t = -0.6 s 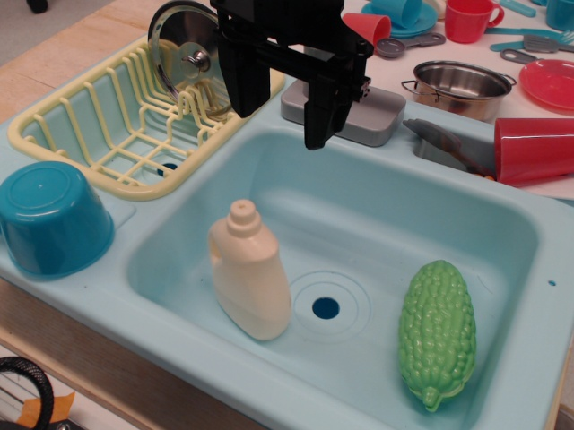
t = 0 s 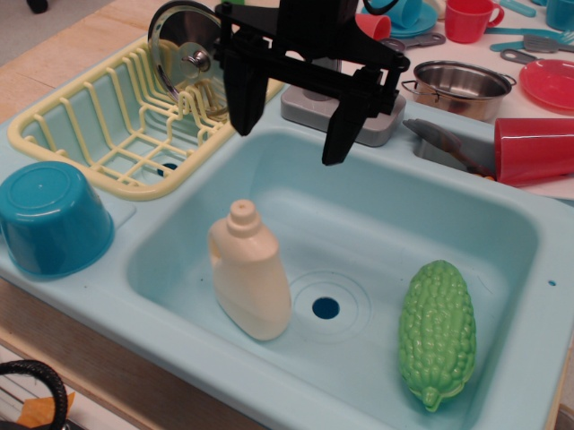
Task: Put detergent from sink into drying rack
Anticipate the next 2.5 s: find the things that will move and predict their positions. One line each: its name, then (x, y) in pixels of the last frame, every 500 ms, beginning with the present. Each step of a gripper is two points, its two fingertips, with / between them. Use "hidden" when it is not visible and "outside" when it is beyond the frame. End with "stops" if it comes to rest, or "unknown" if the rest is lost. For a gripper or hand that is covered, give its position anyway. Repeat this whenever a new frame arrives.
cream detergent bottle: (249, 273) (249, 273) (248, 274) (247, 275) (241, 253) (205, 126)
black robot gripper: (243, 133)/(332, 163) (212, 178)/(316, 181) (201, 224)/(300, 212) (193, 269)/(285, 247) (202, 248)/(276, 233) (173, 111)/(243, 109)

